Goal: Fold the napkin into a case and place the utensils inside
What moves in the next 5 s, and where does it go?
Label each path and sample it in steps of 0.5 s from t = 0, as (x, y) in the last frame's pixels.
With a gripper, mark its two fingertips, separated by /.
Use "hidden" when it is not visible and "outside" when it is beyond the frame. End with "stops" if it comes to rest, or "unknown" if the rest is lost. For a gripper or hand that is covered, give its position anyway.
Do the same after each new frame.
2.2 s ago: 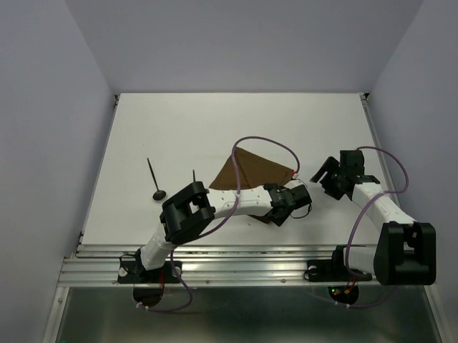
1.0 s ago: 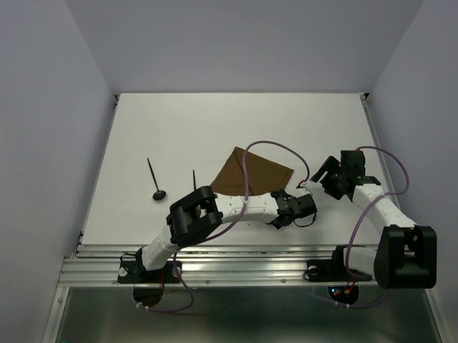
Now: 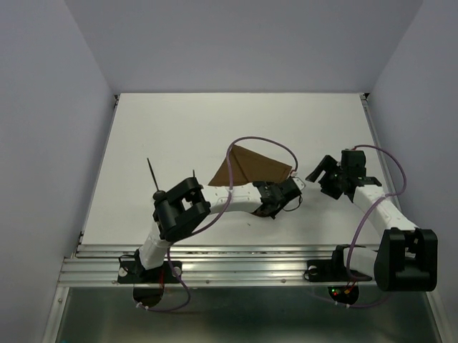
brown cloth napkin: (251, 179) (251, 179) (250, 179) (250, 180) (255, 180) (273, 176) (312, 187) (338, 196) (319, 195) (299, 193) (293, 194)
robot's left gripper: (269, 208)/(269, 208) (267, 204)/(267, 204) (266, 204)/(266, 204) (267, 203)/(267, 203) (267, 199)/(267, 199) (282, 187)/(282, 187) (306, 186)/(306, 186) (325, 206)/(325, 206) (315, 201)/(315, 201) (273, 189)/(273, 189) (264, 194)/(264, 194)
robot's right gripper: (306, 178)/(319, 189) (281, 178)/(293, 189) (276, 174)/(282, 183) (276, 174)/(279, 178) (279, 176)/(279, 176) (301, 151)/(301, 151) (340, 154)/(340, 154) (367, 170)/(367, 170) (340, 161)/(340, 161) (289, 158)/(289, 158) (276, 162)/(276, 162)

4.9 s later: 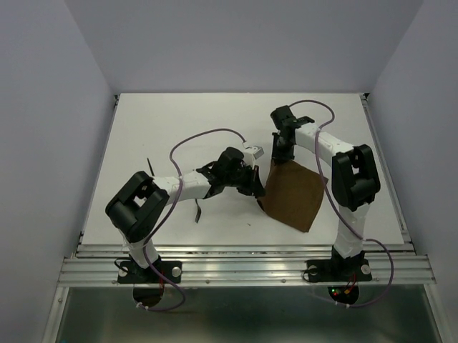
brown cloth napkin: (294, 194) (288, 192) (285, 189) (287, 189) (287, 187) (286, 188) (283, 189) (279, 188) stops
robot's left gripper: (265, 193)/(265, 193) (259, 199)/(259, 199) (256, 201)/(256, 201) (258, 194)/(258, 194) (257, 196)/(257, 196) (256, 198)/(256, 198) (252, 200)/(252, 200) (241, 206)/(256, 209) (229, 197)/(245, 199) (240, 169)/(240, 169) (244, 168)/(244, 168)
robot's right gripper: (278, 162)/(278, 162) (269, 166)/(269, 166) (264, 165)/(264, 165) (273, 153)/(273, 153) (271, 156)/(271, 156) (268, 158)/(268, 158) (263, 161)/(263, 161) (249, 158)/(258, 159) (243, 149)/(254, 151) (257, 149)/(267, 152) (250, 162)/(259, 164)

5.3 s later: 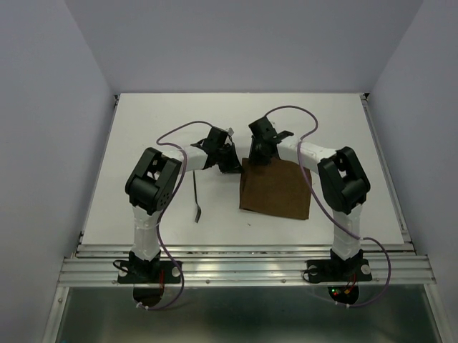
brown cloth napkin: (276, 187) (276, 187) (274, 187) (270, 185) (268, 184) stops
robot's left gripper: (243, 171)/(243, 171) (244, 171)/(244, 171) (244, 171)/(244, 171) (244, 171)/(244, 171) (235, 170)/(235, 170) (230, 169)/(230, 169) (228, 166)/(228, 166) (240, 173)/(240, 173) (240, 171)/(240, 171) (243, 155)/(243, 155) (242, 160)/(242, 160)
robot's right gripper: (251, 162)/(255, 162) (253, 163)/(253, 163) (247, 164)/(247, 164) (244, 159)/(244, 159) (240, 163)/(240, 163) (238, 163)/(242, 163) (260, 161)/(266, 163) (291, 165)/(291, 165) (296, 161)/(296, 161) (295, 154)/(295, 154) (293, 156)/(293, 156)

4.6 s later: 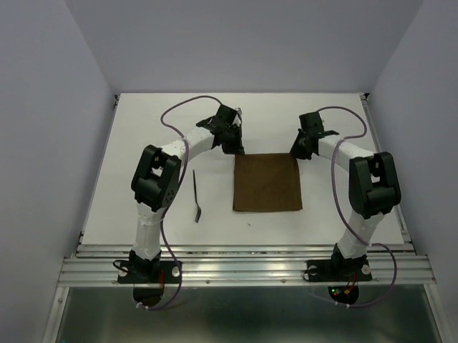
robot's left gripper: (244, 154)/(244, 154) (242, 160)/(242, 160) (236, 160)/(236, 160) (240, 199)/(240, 199) (239, 202)/(239, 202) (259, 158)/(259, 158) (271, 159)/(271, 159) stops
robot's right gripper: (294, 155)/(294, 155) (293, 156)/(293, 156) (299, 154)/(299, 154) (299, 166)/(299, 166) (294, 166)/(304, 170) (287, 157)/(302, 163) (286, 158)/(299, 163) (285, 157)/(294, 160) (287, 158)/(289, 159) (288, 156)/(288, 156) (277, 158)/(277, 158)

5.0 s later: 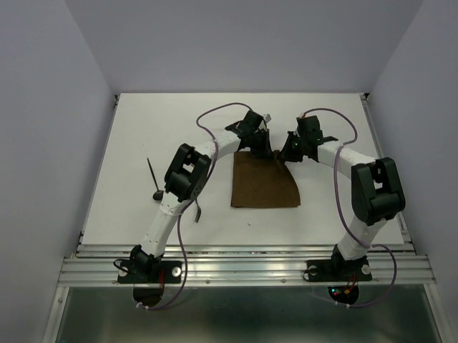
brown cloth napkin: (263, 180) (260, 182) (258, 183) (257, 182) (255, 182) (254, 183) (253, 182) stops
robot's left gripper: (273, 158)/(273, 158) (268, 159)/(268, 159) (256, 161)/(256, 161) (249, 164)/(249, 164) (249, 164)/(249, 164) (249, 163)/(249, 163) (248, 159)/(251, 158) (248, 162)/(249, 162) (248, 162)/(249, 162) (244, 163)/(244, 163) (256, 170)/(257, 170)
robot's right gripper: (276, 158)/(276, 158) (267, 159)/(267, 159) (268, 159)/(268, 159) (265, 155)/(265, 155) (257, 157)/(257, 157) (257, 160)/(257, 160) (257, 159)/(257, 159) (257, 158)/(257, 158) (257, 156)/(257, 156) stops

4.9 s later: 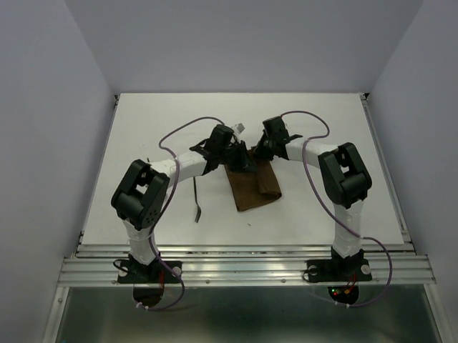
robot's left gripper: (256, 170)/(257, 170) (266, 178)/(266, 178) (265, 185)/(265, 185) (265, 185)/(265, 185) (265, 185)/(265, 185) (265, 185)/(265, 185) (264, 184)/(264, 184) (261, 186)/(261, 186) (260, 187)/(260, 187) (259, 187)/(259, 187) (254, 182)/(254, 182)
robot's right gripper: (254, 154)/(254, 154) (254, 155)/(254, 155) (252, 155)/(260, 160) (265, 161)/(271, 164) (271, 190)/(271, 190) (271, 194)/(271, 194) (286, 180)/(286, 180) (285, 183)/(285, 183) (273, 176)/(273, 176) (271, 182)/(271, 182) (273, 182)/(273, 182)

